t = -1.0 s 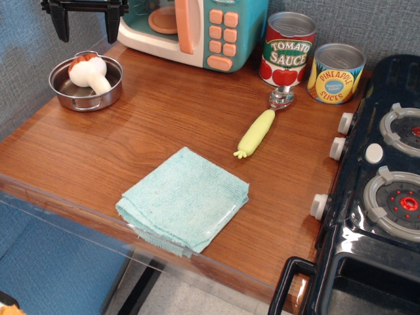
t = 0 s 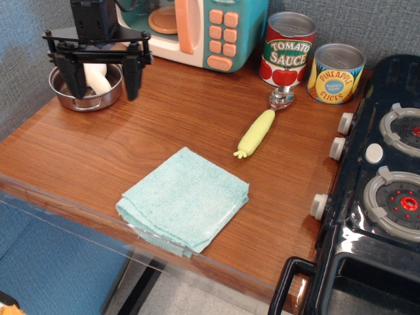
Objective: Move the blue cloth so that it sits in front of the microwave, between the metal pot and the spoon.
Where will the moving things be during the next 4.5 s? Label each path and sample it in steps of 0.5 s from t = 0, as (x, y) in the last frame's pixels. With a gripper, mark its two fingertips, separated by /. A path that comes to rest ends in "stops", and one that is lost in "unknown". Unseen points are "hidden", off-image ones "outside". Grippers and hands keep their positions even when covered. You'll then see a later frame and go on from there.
light blue folded cloth: (184, 201) (184, 201) (184, 201) (147, 157) (138, 119) (158, 112) (170, 110) stops
black robot gripper: (79, 98)/(133, 100) (125, 166)/(175, 180) (155, 200)/(198, 224) (121, 157)/(163, 170) (115, 121)/(156, 127) (137, 113)/(177, 119) (151, 109)/(193, 115) (147, 65)/(192, 69) (146, 56)/(192, 60) (146, 56)/(192, 60)

